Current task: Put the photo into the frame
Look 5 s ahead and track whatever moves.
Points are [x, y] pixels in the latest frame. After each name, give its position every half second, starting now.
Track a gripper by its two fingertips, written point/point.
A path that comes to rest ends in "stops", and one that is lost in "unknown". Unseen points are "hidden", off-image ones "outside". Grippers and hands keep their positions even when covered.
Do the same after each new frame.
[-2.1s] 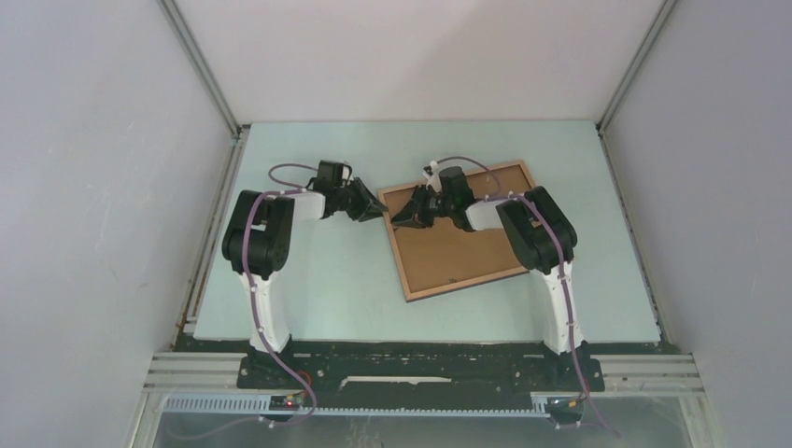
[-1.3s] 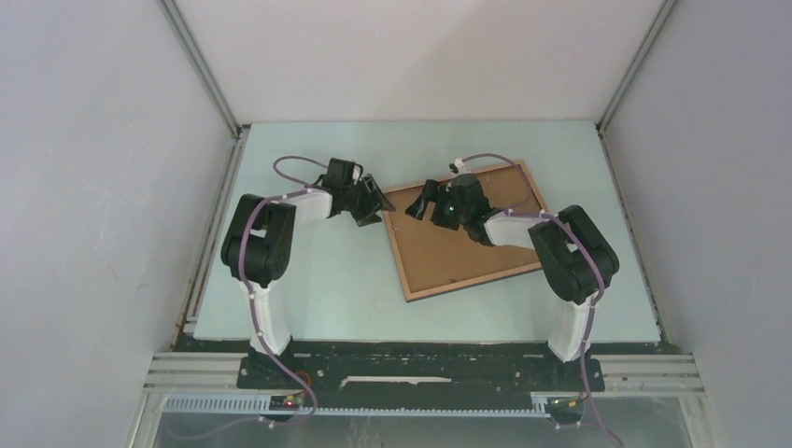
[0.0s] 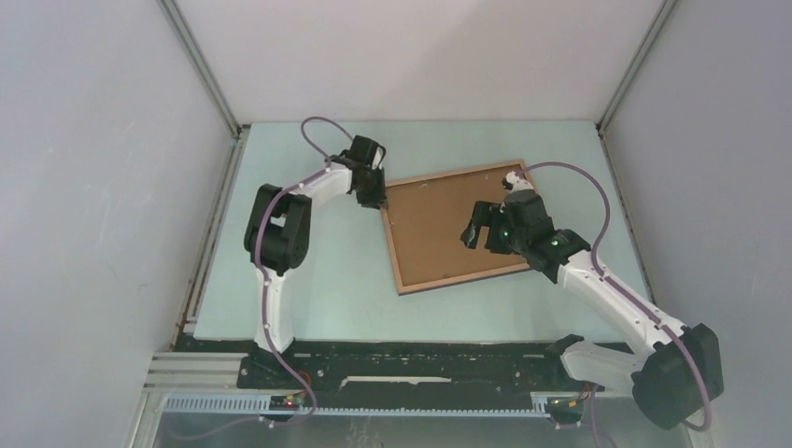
wooden picture frame with brown backing: [463, 224] [442, 215] [439, 214] [439, 214] [439, 214] [439, 214] [436, 214] [426, 213] [424, 217] [429, 218] [432, 219]
robot's left gripper: [381, 207]/[385, 206] [349, 184]/[365, 185] [349, 218]/[365, 197] [383, 269]/[387, 246] [385, 271]/[388, 253] [387, 277]/[390, 260] [383, 269]/[384, 264] [345, 244]/[348, 240] [337, 228]/[342, 226] [343, 217]/[348, 215] [347, 212]/[352, 210]
robot's right gripper: [464, 237]/[495, 241] [458, 246]/[487, 248] [461, 246]/[489, 246] [466, 253]/[494, 254] [468, 252]/[497, 254] [468, 253]/[496, 254] [465, 253]/[493, 255] [435, 257]/[461, 257] [383, 243]/[407, 241] [367, 228]/[380, 229] [369, 222]/[376, 223]

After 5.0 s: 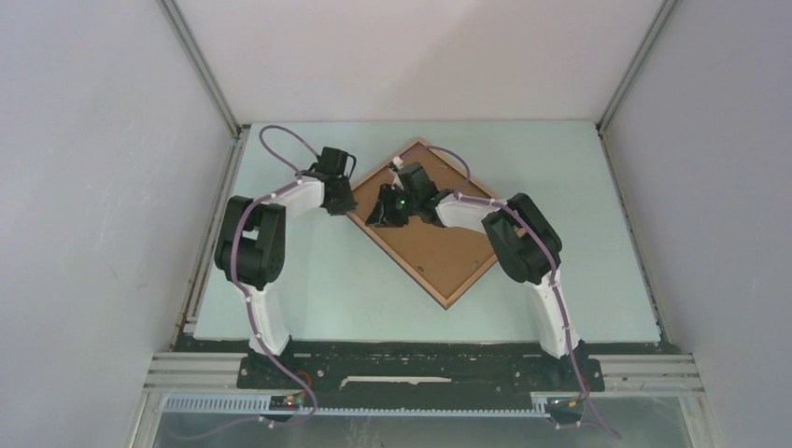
robot's right gripper: [369, 222]/[376, 223] [366, 218]/[373, 219] [362, 221]/[367, 222] [357, 220]/[361, 222] [365, 223]/[372, 225] [363, 217]/[369, 219] [365, 217]/[371, 219] [369, 216]/[375, 219] [371, 219]/[375, 220] [366, 218]/[370, 220] [390, 213]/[401, 214]

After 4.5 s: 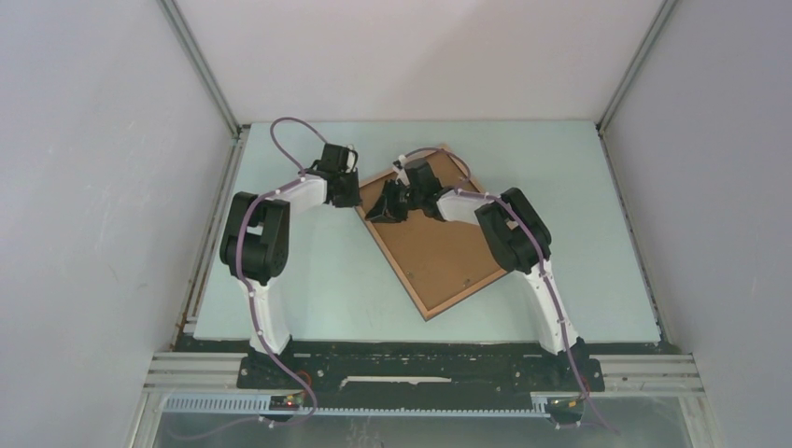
wooden picture frame with brown backing: [437, 226] [437, 226] [437, 226] [437, 226] [437, 226] [438, 226] [441, 222] [445, 217] [449, 212] stops
robot's left gripper: [356, 205]/[361, 204] [352, 204]/[360, 202] [345, 205]/[362, 196] [375, 262]/[388, 244] [388, 265]/[395, 254] [389, 261]/[393, 256] [390, 248]/[394, 246] [394, 238]/[398, 237] stops
robot's right gripper: [367, 218]/[370, 220] [392, 211]/[404, 212] [423, 231]/[443, 227] [448, 229]/[467, 229] [448, 224]/[466, 224] [447, 224]/[465, 224] [425, 239]/[439, 240] [407, 245]/[418, 248] [410, 252]/[417, 253] [412, 253]/[417, 255] [405, 254]/[409, 256]

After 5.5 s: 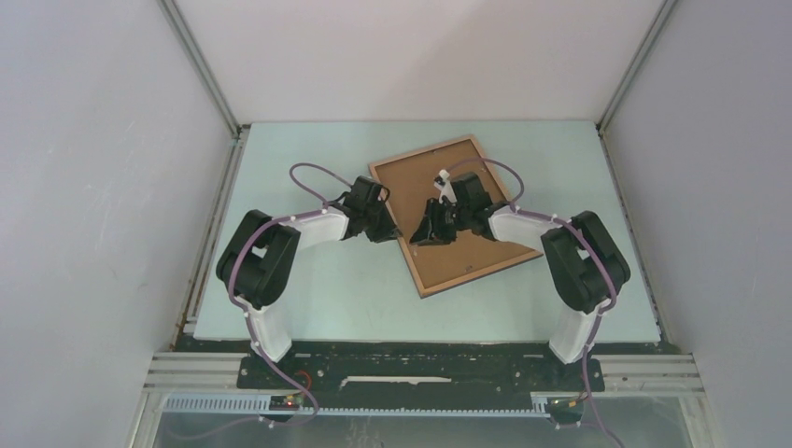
wooden picture frame with brown backing: [452, 212] [452, 212] [452, 212] [452, 212] [452, 212] [452, 212] [452, 212] [450, 211] [446, 209] [441, 200] [433, 200]
robot's left gripper: [399, 235]/[401, 234] [400, 235]/[401, 235] [401, 235]/[401, 235] [401, 236]/[401, 236] [399, 236]/[399, 236] [391, 233]/[409, 226] [413, 280]/[428, 268] [418, 277]/[422, 274] [401, 267]/[406, 266] [385, 248]/[389, 249] [368, 240]/[373, 240]
robot's right gripper: [412, 242]/[418, 243] [413, 250]/[419, 251] [411, 249]/[417, 251] [407, 249]/[412, 252] [413, 249]/[420, 251] [438, 229]/[447, 230] [457, 218]/[472, 219] [460, 218]/[474, 219] [460, 217]/[474, 218] [457, 219]/[470, 221] [455, 220]/[468, 222]

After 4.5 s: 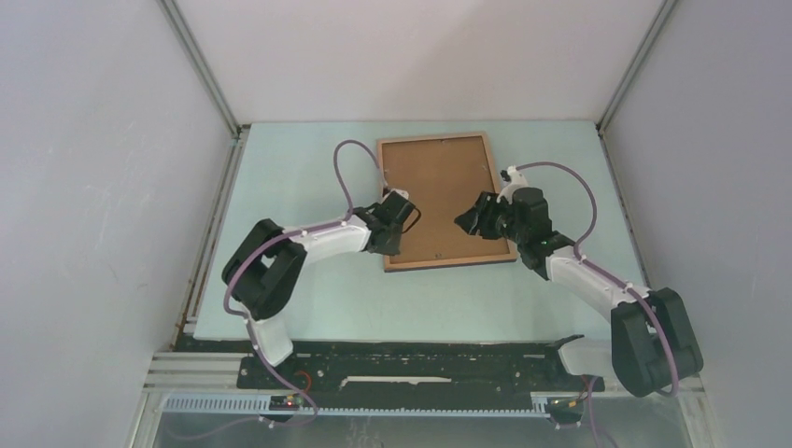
wooden picture frame with brown backing: [441, 200] [432, 200] [429, 199] [429, 199] [429, 199] [430, 201] [432, 206] [434, 210] [437, 214] [445, 218] [452, 218]
robot's left gripper: [386, 248]/[389, 249] [366, 239]/[370, 239] [348, 231]/[368, 208] [384, 263]/[389, 241] [393, 260]/[394, 255] [378, 255]/[380, 251] [368, 252]/[372, 249] [364, 249]/[367, 246] [358, 239]/[362, 236] [363, 227]/[367, 225] [370, 223]/[374, 221]
robot's right gripper: [457, 219]/[470, 221] [454, 220]/[467, 222] [453, 220]/[466, 222] [454, 220]/[467, 222] [454, 221]/[467, 223] [455, 221]/[468, 223] [465, 199]/[493, 208] [482, 221]/[502, 226] [489, 238]/[497, 241] [468, 240]/[487, 243] [397, 205]/[405, 206]

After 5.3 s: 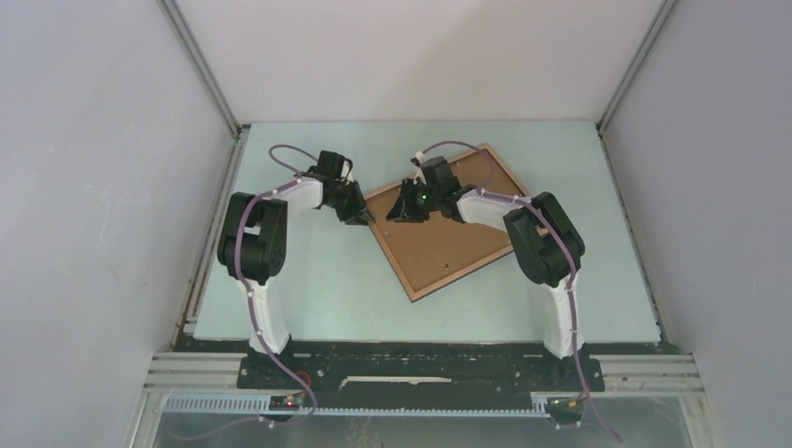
robot's right gripper: [387, 218]/[394, 220] [386, 225]/[391, 226] [386, 232]/[390, 233] [378, 232]/[380, 233] [382, 233]/[387, 235] [386, 207]/[392, 208] [379, 219]/[380, 219] [376, 225]/[377, 225] stops

